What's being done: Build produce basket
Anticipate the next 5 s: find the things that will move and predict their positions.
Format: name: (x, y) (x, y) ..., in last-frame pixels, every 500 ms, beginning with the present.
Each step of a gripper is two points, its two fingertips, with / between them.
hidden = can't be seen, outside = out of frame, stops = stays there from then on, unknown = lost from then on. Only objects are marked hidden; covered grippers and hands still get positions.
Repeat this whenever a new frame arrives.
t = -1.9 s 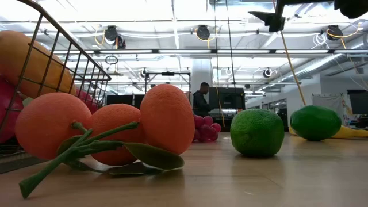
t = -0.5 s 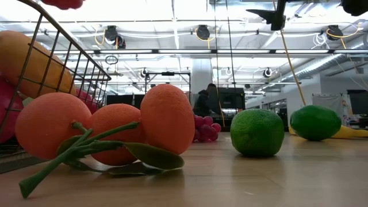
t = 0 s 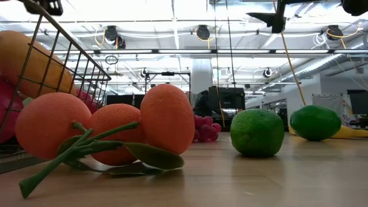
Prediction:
robot's left gripper: outside outside outside outside (112, 3)/outside (147, 3)/outside (148, 7)/outside (148, 8)/outside (148, 8)/outside (150, 8)/outside (151, 12)/outside
robot's right gripper: outside/(245, 13) outside/(248, 8) outside/(249, 8) outside/(249, 9) outside outside/(261, 9) (279, 24)/(298, 45) (311, 53)/(326, 72) (328, 77)/(313, 95) (329, 86)/(310, 101) (321, 107)/(303, 117)

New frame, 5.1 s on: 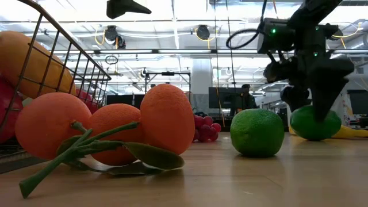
large green avocado: (316, 123) (312, 118) (267, 68) (241, 23) hidden hidden hidden hidden hidden hidden hidden
robot's left gripper: (151, 12)/outside (151, 16)/outside outside outside outside outside outside outside outside outside outside
robot's right gripper: (320, 113)/(302, 121) (321, 113)/(309, 121) (260, 57)/(267, 85) outside/(223, 14) outside outside outside outside outside outside outside

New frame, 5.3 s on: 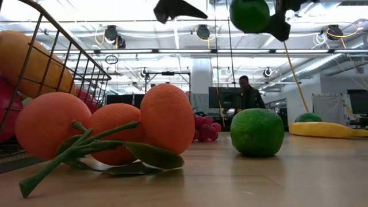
large green avocado: (250, 13) (259, 40) (260, 49) (260, 44) (258, 29) (257, 14) (251, 0) hidden hidden hidden hidden
robot's left gripper: (206, 16)/outside (219, 58)/(245, 26) (240, 71)/(264, 37) (242, 70)/(265, 35) (247, 63)/(264, 36) (250, 41)/(265, 10) outside outside outside outside outside
robot's right gripper: outside/(246, 29) (256, 32)/(258, 58) (258, 39)/(258, 63) (255, 37)/(253, 60) (253, 36)/(251, 59) outside/(257, 37) outside outside outside outside/(269, 16) outside/(273, 35)

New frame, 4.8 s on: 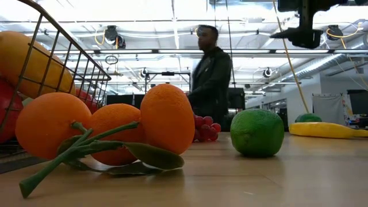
large green avocado: hidden hidden (99, 19) (80, 43) (71, 65) (73, 66) (75, 67) stops
robot's left gripper: outside (150, 11)/outside (113, 39)/(107, 8) (85, 48)/(79, 21) (84, 72)/(78, 53) (92, 51)/(85, 20) (90, 42)/(86, 17) (82, 32)/(78, 10) (85, 21)/(82, 0) (105, 6)/outside (130, 4)/outside
robot's right gripper: outside/(273, 32) outside/(271, 30) outside/(270, 29) outside/(266, 31) outside/(260, 34) outside/(261, 34) outside/(256, 34) outside/(242, 33) outside/(227, 14) outside/(230, 11) outside/(237, 23)

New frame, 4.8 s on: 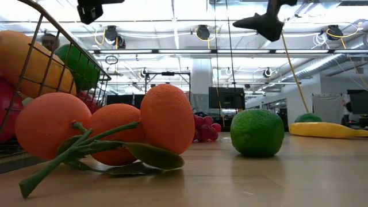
small green avocado: (309, 123) (309, 123) (309, 123) (309, 123) (309, 123) (309, 123) (309, 123) (309, 123) (309, 123) (302, 120) (286, 111)
robot's left gripper: outside (143, 2)/outside outside (152, 13)/outside (166, 21)/(169, 5) (161, 33)/(163, 20) (153, 42)/(156, 28) (155, 41)/(158, 27) (155, 41)/(158, 27) (155, 41)/(158, 28) (158, 40)/(162, 28)
robot's right gripper: outside/(236, 21) outside/(236, 41) (255, 19)/(252, 54) (252, 42)/(256, 64) (244, 50)/(256, 68) (264, 67)/(275, 72) (281, 92)/(308, 91) (294, 111)/(323, 110) (293, 119)/(322, 121) (294, 121)/(315, 123) (277, 107)/(296, 114)

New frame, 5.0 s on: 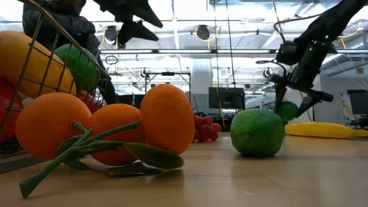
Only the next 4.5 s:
small green avocado: (286, 111) (271, 84) (250, 52) (235, 37) (233, 41) (230, 45) (227, 48) (225, 50) (226, 41) (229, 26)
robot's left gripper: (158, 40)/(162, 28) (167, 30)/(171, 17) (165, 34)/(171, 20) (165, 36)/(174, 12) (179, 40)/(188, 16) (193, 54)/(205, 27) (210, 64)/(221, 35) (215, 64)/(225, 35) (217, 59)/(225, 34) (224, 34)/(225, 9)
robot's right gripper: (277, 107)/(296, 114) (265, 77)/(279, 90) (247, 43)/(253, 62) (234, 25)/(238, 48) (226, 17)/(227, 43) (234, 24)/(232, 52) (232, 35)/(231, 61) (229, 40)/(227, 63) (230, 34)/(227, 60) outside/(238, 31)

